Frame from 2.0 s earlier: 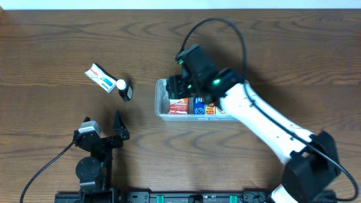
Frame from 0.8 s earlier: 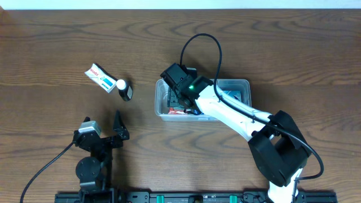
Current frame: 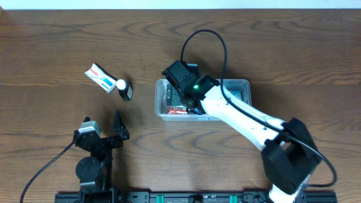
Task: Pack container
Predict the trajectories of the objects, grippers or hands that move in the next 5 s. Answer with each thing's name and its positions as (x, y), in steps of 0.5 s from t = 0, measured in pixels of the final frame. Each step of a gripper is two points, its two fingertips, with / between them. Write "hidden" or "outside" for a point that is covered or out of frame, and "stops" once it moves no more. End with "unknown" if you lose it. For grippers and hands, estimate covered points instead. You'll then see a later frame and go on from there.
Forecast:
robot's left gripper: (91, 119)/(117, 112) (91, 119)/(117, 112) (91, 119)/(117, 112) (91, 119)/(117, 112) (97, 118)/(121, 112) (88, 85)/(116, 73) (92, 56)/(120, 44) (88, 77)/(103, 55) (90, 85)/(104, 64) (92, 91)/(107, 72) (96, 89)/(105, 77)
robot's right gripper: (172, 95)/(195, 96) (213, 65)/(243, 71) (270, 58)/(297, 74) (293, 72)/(313, 92) (288, 78)/(307, 98) stops

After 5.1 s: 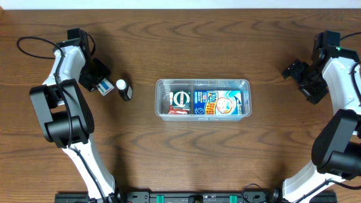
white Panadol box: (99, 81) (99, 80) (100, 56) (139, 52) (191, 65) (218, 80) (224, 92) (225, 99) stops
robot's left gripper: (96, 88)/(105, 78) (98, 86)/(103, 79) (101, 63)/(108, 56) (123, 47)/(133, 46) (185, 73)/(191, 82) (211, 80)/(215, 89) (220, 93)/(222, 101) (219, 91)/(223, 104) (217, 83)/(223, 100) (121, 40)/(152, 48) (92, 76)/(117, 66)

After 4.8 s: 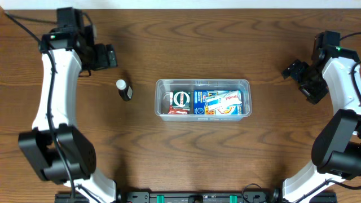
dark bottle with white cap: (125, 90) (125, 90) (125, 90) (125, 90) (125, 90) (126, 90) (127, 88) (141, 90) (158, 92) (165, 94) (164, 96)
robot's left gripper: (87, 70)/(114, 60) (105, 79)/(131, 71) (110, 86)/(131, 81) (112, 89)/(131, 83) (114, 92)/(132, 87) (120, 87)/(126, 85) (120, 89)/(125, 88) (149, 77)/(153, 77) (164, 88)/(169, 88) (162, 90)/(167, 90) (162, 91)/(167, 91)

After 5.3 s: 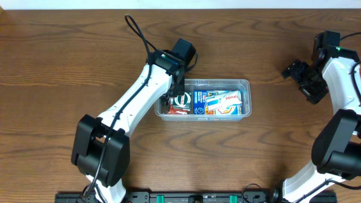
robot's left gripper: (163, 93)/(168, 93) (163, 94)/(168, 93) (163, 94)/(168, 93) (162, 98)/(167, 96) (159, 99)/(170, 96) (156, 98)/(174, 94) (153, 79)/(178, 76) (106, 103)/(146, 101) (70, 136)/(110, 130) (59, 111)/(88, 94) (72, 115)/(98, 102)

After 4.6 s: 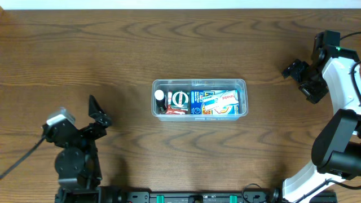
robot's left gripper: (64, 112)/(92, 97) (73, 116)/(98, 104) (81, 122)/(106, 111) stops
robot's right gripper: (288, 78)/(307, 97) (288, 78)/(307, 97) (288, 78)/(307, 97) (288, 78)/(307, 97) (288, 78)/(307, 97) (287, 73)/(308, 93) (285, 44)/(315, 61) (275, 65)/(312, 63) (263, 106)/(296, 101) (262, 112)/(294, 108) (261, 115)/(292, 110)

